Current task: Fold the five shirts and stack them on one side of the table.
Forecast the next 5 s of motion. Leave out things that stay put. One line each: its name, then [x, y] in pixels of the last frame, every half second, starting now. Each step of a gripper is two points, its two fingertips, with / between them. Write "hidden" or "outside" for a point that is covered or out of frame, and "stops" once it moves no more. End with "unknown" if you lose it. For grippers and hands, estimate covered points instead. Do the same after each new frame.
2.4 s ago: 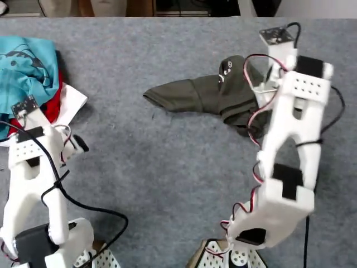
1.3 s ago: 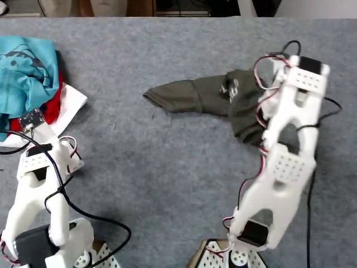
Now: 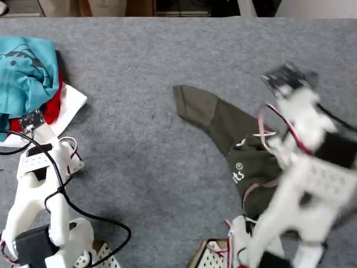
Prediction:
olive green T-shirt: [247, 155] [248, 157] [249, 158] [250, 159] [253, 154] [265, 144] [283, 137] [268, 117] [234, 103] [237, 109] [243, 131]
left gripper: [60, 176]/[54, 180] [60, 176]/[54, 180] [60, 176]/[54, 180] [60, 176]/[54, 180] [60, 176]/[54, 180] [71, 163]/[64, 166] [99, 132]/[91, 132] [101, 117]/[93, 119] [72, 113]/[64, 118] [70, 112]/[62, 117] [146, 116]/[135, 119]
right gripper: [284, 164]/[299, 155] [241, 134]/[255, 132] [197, 105]/[211, 110] [182, 95]/[190, 100] [196, 85]/[200, 86] [238, 62]/[243, 61] [297, 48]/[302, 46] [294, 23]/[303, 20] [248, 5]/[260, 3] [267, 0]/[278, 0] [290, 64]/[296, 64]

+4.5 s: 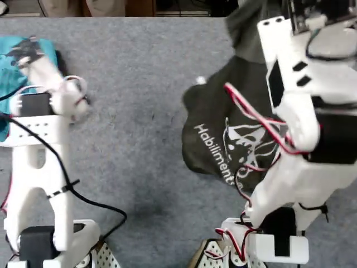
olive green T-shirt: [237, 109] [243, 131] [252, 150] [252, 151] [252, 151] [252, 152] [242, 122] [230, 84] [246, 98] [262, 112] [262, 116]
left gripper: [70, 112]/[62, 117] [146, 116]/[135, 119] [206, 118]/[189, 121] [241, 117]/[221, 117] [241, 111]/[230, 112] [237, 124]/[232, 124] [207, 90]/[202, 91] [167, 52]/[163, 55] [118, 50]/[106, 58] [69, 47]/[49, 60] [156, 111]/[136, 112]
right gripper: [267, 0]/[278, 0] [290, 64]/[296, 64] [345, 149]/[349, 147] [336, 175]/[340, 173] [334, 176]/[339, 174] [334, 176]/[339, 174] [328, 136]/[333, 134] [324, 85]/[329, 85] [318, 49]/[325, 48] [313, 12]/[322, 11] [309, 28]/[318, 27]

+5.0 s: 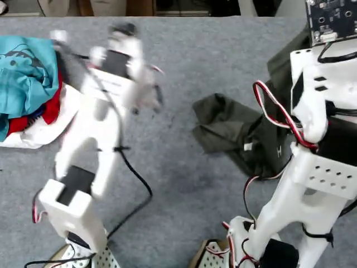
olive green T-shirt: [262, 116] [273, 128] [273, 132] [273, 136] [273, 140] [278, 135] [265, 121] [249, 126] [245, 127] stops
left gripper: [156, 111]/[136, 112] [222, 162]/[205, 154] [228, 163]/[215, 157] [235, 164]/[226, 160] [241, 165]/[237, 164] [219, 131]/[215, 130] [181, 104]/[175, 102] [173, 125]/[160, 122] [196, 159]/[183, 147] [204, 174]/[191, 160] [202, 173]/[193, 164]
right gripper: [309, 28]/[318, 27] [343, 87]/[348, 87] [345, 102]/[350, 101] [348, 116]/[353, 116] [350, 131]/[355, 130] [353, 130]/[356, 130] [352, 130]/[355, 129] [346, 141]/[350, 140] [338, 142]/[342, 141] [332, 140]/[336, 139] [329, 139]/[334, 139]

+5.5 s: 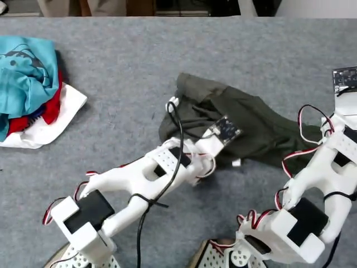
olive green T-shirt: [245, 127] [247, 124] [251, 106] [228, 111] [215, 135] [203, 128] [194, 102] [186, 89] [185, 93] [191, 113] [196, 126]
left gripper: [200, 170]/[196, 166] [190, 146]/[186, 143] [156, 94]/[149, 90] [74, 111]/[64, 108] [28, 136]/[16, 133] [55, 113]/[46, 110] [86, 71]/[80, 69] [89, 44]/[84, 44] [89, 50]/[84, 51] [103, 86]/[98, 86] [108, 119]/[103, 119]
right gripper: [327, 138]/[332, 138] [330, 132]/[334, 131] [346, 73]/[351, 72] outside outside [315, 11]/[324, 8] [291, 11]/[297, 9] [269, 4]/[275, 2] [263, 7]/[269, 4] [268, 39]/[272, 36] [281, 66]/[285, 63]

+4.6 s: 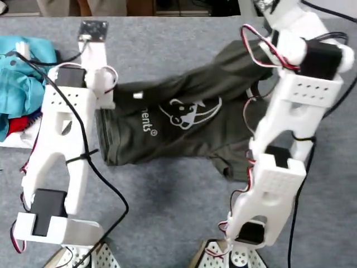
olive green T-shirt: [192, 117] [196, 127] [195, 132] [193, 133] stops
left gripper: [106, 94]/[101, 94] [107, 125]/[102, 124] [106, 147]/[101, 147] [108, 155]/[101, 154] [110, 152]/[100, 152] [113, 132]/[98, 134] [120, 130]/[106, 131] [121, 116]/[113, 117] [121, 112]/[113, 113] stops
right gripper: [269, 46]/[273, 43] [279, 73]/[283, 69] [271, 105]/[275, 102] [268, 141]/[272, 138] [262, 159]/[268, 154] [250, 147]/[259, 140] [247, 170]/[257, 162] [257, 173]/[267, 164] [247, 164]/[256, 156] [245, 169]/[253, 161] [246, 177]/[253, 170]

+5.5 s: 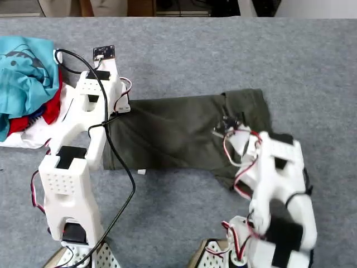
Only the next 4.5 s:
olive green T-shirt: [194, 137] [194, 137] [194, 137] [194, 137] [193, 134] [193, 133] [193, 132] [192, 129] stops
left gripper: [120, 111]/[113, 112] [120, 111]/[113, 112] [117, 105]/[103, 107] [115, 109]/[108, 111] [108, 101]/[102, 103] [108, 98]/[101, 100] [114, 99]/[107, 102] [117, 99]/[110, 101] [114, 96]/[105, 98] [125, 106]/[115, 107]
right gripper: [246, 185]/[253, 178] [257, 164]/[267, 155] [262, 107]/[272, 99] [252, 96]/[257, 91] [252, 88]/[257, 85] [252, 88]/[258, 83] [252, 91]/[259, 85] [244, 93]/[249, 89] [245, 88]/[251, 83] [258, 86]/[265, 80]

